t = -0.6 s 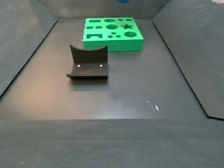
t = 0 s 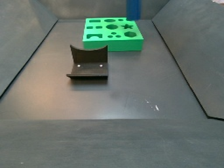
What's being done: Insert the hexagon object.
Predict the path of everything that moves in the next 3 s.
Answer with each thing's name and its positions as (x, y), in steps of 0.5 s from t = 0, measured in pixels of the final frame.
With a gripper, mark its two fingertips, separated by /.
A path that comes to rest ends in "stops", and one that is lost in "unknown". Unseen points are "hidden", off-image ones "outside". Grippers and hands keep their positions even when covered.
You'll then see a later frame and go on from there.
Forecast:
blue hexagonal peg: (133, 9) (134, 15) (133, 16) (132, 17) (131, 18) (130, 18) (129, 19)
robot gripper: outside outside outside (124, 3)/(140, 4) (123, 5)/(140, 6) (122, 8)/(138, 10) (121, 10)/(138, 12)

